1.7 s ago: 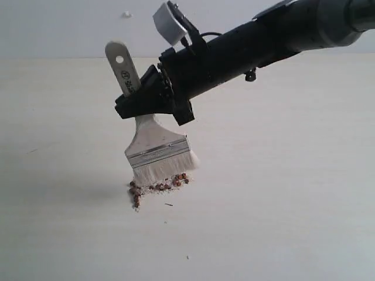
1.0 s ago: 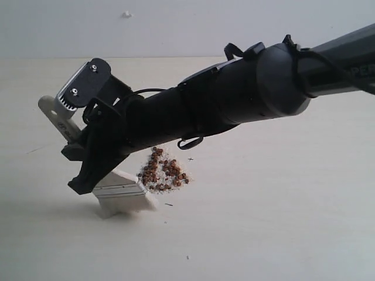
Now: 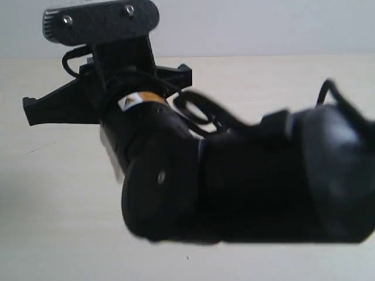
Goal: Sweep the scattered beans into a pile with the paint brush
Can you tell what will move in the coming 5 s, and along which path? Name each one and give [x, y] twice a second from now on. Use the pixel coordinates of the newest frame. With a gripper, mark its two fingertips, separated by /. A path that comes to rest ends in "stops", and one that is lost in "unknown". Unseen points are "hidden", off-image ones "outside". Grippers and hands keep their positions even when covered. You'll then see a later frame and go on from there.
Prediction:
wide wooden paint brush: [115, 117] [117, 151] [122, 158] [121, 150] [115, 104] [150, 70] [128, 86] [145, 106] [152, 125] [160, 103] [169, 70]
robot's right gripper: [92, 62]/[102, 60] [103, 124]/[111, 123] [113, 123]/[120, 120] [101, 119]/[108, 116] [85, 72]/[93, 68] [141, 61]/[147, 55] [92, 80]/[93, 71] [129, 100]/[128, 93] [131, 130]/[130, 124] [128, 114]/[127, 108] [143, 43]/[146, 40]

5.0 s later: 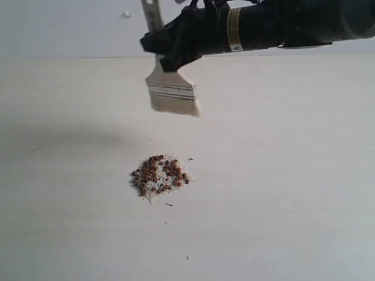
wide wooden paint brush: [169, 70] [225, 57] [281, 44] [307, 87] [333, 129] [296, 167] [256, 189] [251, 197] [251, 202] [250, 204] [251, 205]
robot's right gripper: [143, 43]/[146, 40] [194, 45]/[198, 47] outside outside [371, 69]/outside [264, 113]/[269, 116] [240, 144]/[243, 147] [229, 153]/[233, 155] [226, 170]/[230, 172] [227, 160]/[244, 168] [256, 116]/[259, 117]

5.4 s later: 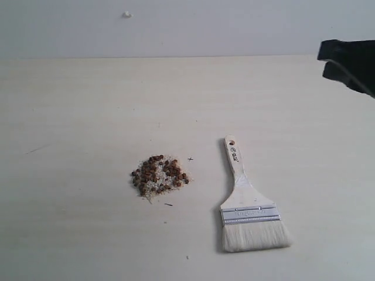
robot's right gripper: [324, 69]/[324, 69] outside outside outside outside stops

